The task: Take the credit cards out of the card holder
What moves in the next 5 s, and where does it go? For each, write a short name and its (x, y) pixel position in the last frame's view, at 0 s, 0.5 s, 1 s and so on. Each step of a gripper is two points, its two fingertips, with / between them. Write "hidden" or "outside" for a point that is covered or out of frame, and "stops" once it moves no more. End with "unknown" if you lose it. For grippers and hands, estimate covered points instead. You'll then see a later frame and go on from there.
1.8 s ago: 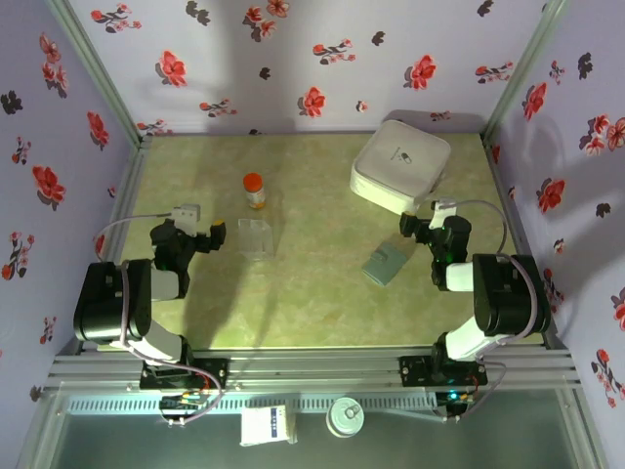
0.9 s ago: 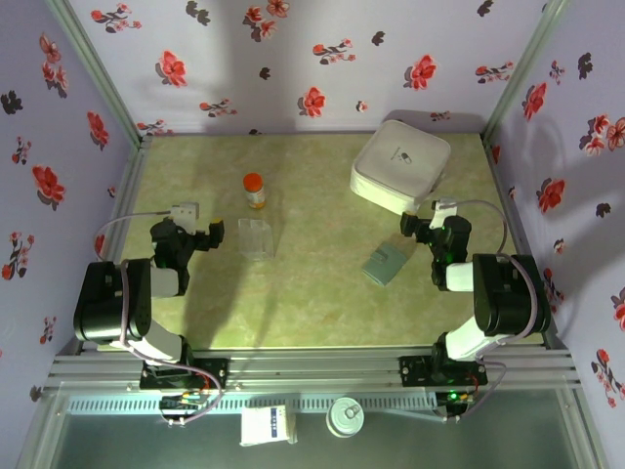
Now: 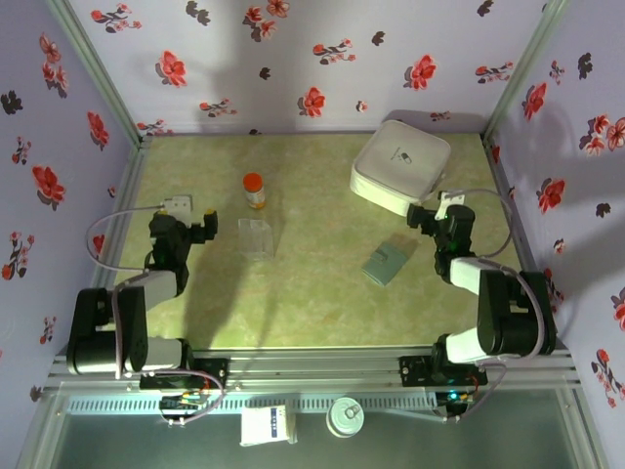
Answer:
clear plastic box: (256, 240) (256, 240) (256, 240) (256, 240) (258, 239) (262, 235) (286, 237) (304, 249) stops
robot's left gripper: (174, 210)/(209, 211) (189, 200)/(218, 195) (232, 234)/(239, 232) (238, 233)/(240, 233) (241, 231)/(243, 231) (246, 230)/(246, 230) (274, 224)/(274, 224) (295, 239)/(295, 239) (294, 237)/(297, 238) (279, 231)/(283, 232) (265, 226)/(270, 227)
robot's right gripper: (417, 205)/(450, 209) (408, 192)/(438, 198) (386, 203)/(414, 208) (385, 207)/(413, 212) (385, 206)/(413, 211) (383, 207)/(411, 211) (350, 221)/(367, 218) (325, 243)/(335, 239) (320, 239)/(328, 235) (318, 242)/(325, 238) (318, 242)/(321, 240)

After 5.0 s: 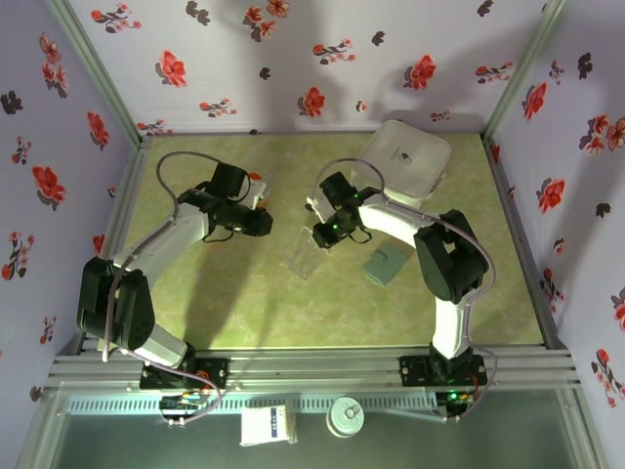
clear plastic box: (307, 253) (313, 232) (323, 201) (320, 201) stops
green card holder: (385, 264) (385, 264) (385, 264) (385, 264) (385, 264) (385, 264) (385, 264) (385, 264) (376, 269) (366, 270) (362, 270)
robot's left gripper: (265, 226)/(270, 227) (245, 215)/(251, 215) (235, 217)/(241, 217) (238, 216)/(243, 216) (238, 217)/(244, 216) (238, 218)/(244, 217) (228, 217)/(239, 216) (223, 226)/(235, 226) stops
robot's right gripper: (318, 242)/(321, 240) (330, 226)/(330, 226) (340, 203)/(340, 203) (338, 204)/(338, 204) (333, 202)/(336, 202) (331, 198)/(338, 198) (351, 213)/(367, 213) (369, 248)/(399, 250) (367, 258)/(400, 262) (341, 279)/(374, 280) (344, 267)/(377, 260)

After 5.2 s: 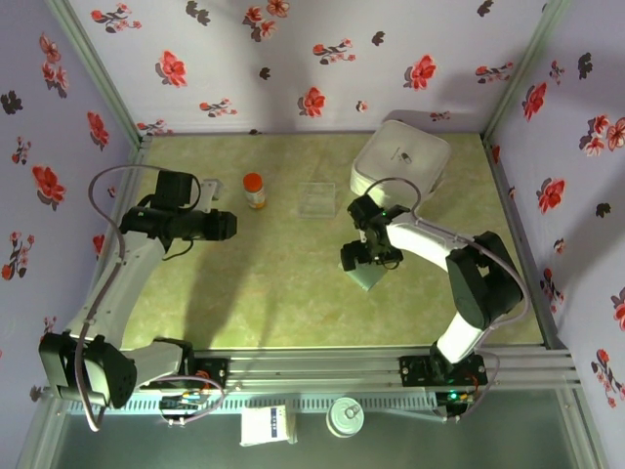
green card holder: (362, 270) (360, 270) (357, 270) (357, 270) (357, 269) (335, 254) (318, 253) stops
robot's left gripper: (221, 225)/(234, 225) (220, 225)/(234, 225) (220, 225)/(234, 225) (219, 225)/(233, 225) (220, 225)/(234, 225) (231, 242)/(243, 237) (242, 228)/(254, 224) (258, 233)/(266, 230) (284, 236)/(284, 236) stops
robot's right gripper: (351, 265)/(384, 259) (343, 277)/(374, 273) (343, 272)/(376, 268) (341, 270)/(372, 266) (342, 269)/(368, 266) (322, 254)/(347, 252) (303, 252)/(327, 252) (300, 253)/(330, 253) (317, 244)/(346, 247) (316, 250)/(328, 250) (312, 252)/(322, 251)

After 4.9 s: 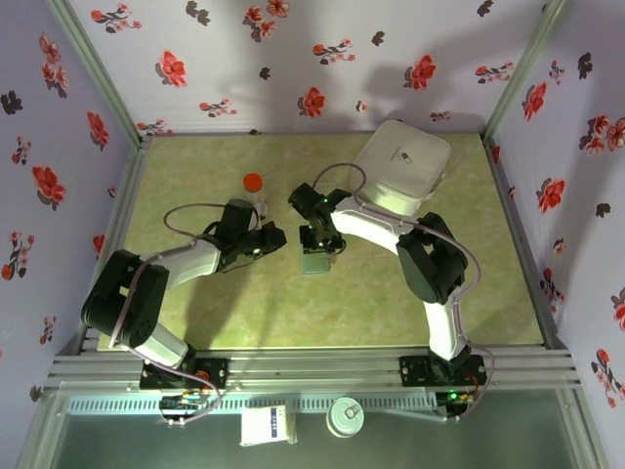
robot's left gripper: (287, 240)/(287, 240) (287, 240)/(287, 240) (291, 242)/(291, 242) (307, 246)/(307, 246) (306, 253)/(306, 253) (306, 253)/(306, 253) (300, 256)/(300, 256) (300, 258)/(300, 258) (307, 257)/(307, 257) stops
robot's right gripper: (312, 250)/(321, 250) (313, 254)/(322, 253) (318, 253)/(319, 253) (318, 253)/(318, 253) (319, 253)/(319, 253) (325, 251)/(325, 251) (333, 253)/(333, 253) (316, 252)/(316, 252) (315, 255)/(316, 255) (317, 256)/(317, 256) (332, 257)/(333, 257)

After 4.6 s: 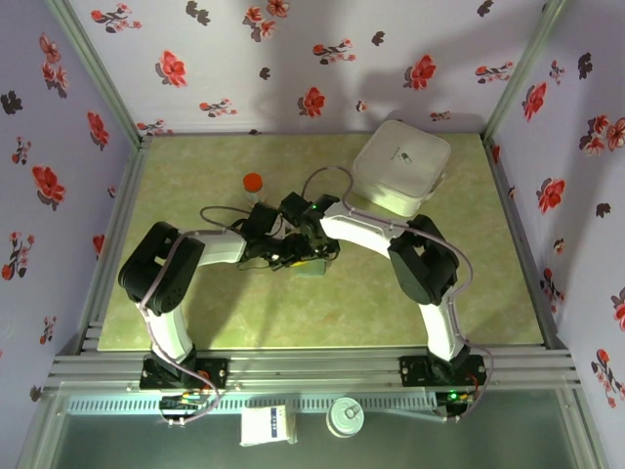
robot's left gripper: (306, 259)/(306, 259) (305, 259)/(305, 259) (303, 258)/(303, 258) (303, 257)/(303, 257) (297, 257)/(297, 257) (292, 253)/(292, 253) (290, 252)/(290, 252) (291, 253)/(291, 253) (293, 254)/(293, 254) (307, 256)/(307, 256) (309, 255)/(309, 255)
robot's right gripper: (318, 255)/(318, 255) (331, 259)/(332, 259) (322, 257)/(328, 254) (325, 266)/(329, 257) (321, 263)/(323, 250) (316, 263)/(317, 248) (315, 261)/(315, 247) (314, 260)/(314, 248) (315, 258)/(315, 254) (317, 255)/(317, 255) (317, 260)/(317, 260)

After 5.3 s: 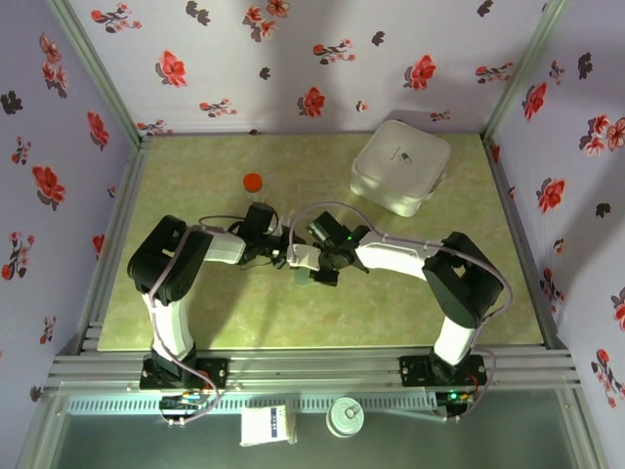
green card holder: (305, 265) (303, 269) (303, 271) (299, 272) (294, 274) (292, 273) (301, 282) (307, 286) (306, 286) (308, 283) (314, 268)
robot's left gripper: (310, 253)/(310, 253) (310, 254)/(310, 254) (308, 253)/(308, 253) (294, 259)/(294, 259) (283, 260)/(287, 257) (280, 268)/(285, 263) (287, 280)/(292, 275) (294, 284)/(299, 279) (294, 284)/(299, 279) (293, 283)/(298, 277) (265, 254)/(271, 248)
robot's right gripper: (312, 274)/(312, 274) (304, 293)/(304, 293) (313, 310)/(313, 303) (313, 292)/(323, 282) (325, 293)/(333, 293) (312, 273)/(319, 273) (314, 267)/(333, 267) (311, 284)/(331, 285) (323, 289)/(330, 290) (328, 286)/(329, 287) (332, 258)/(333, 258)

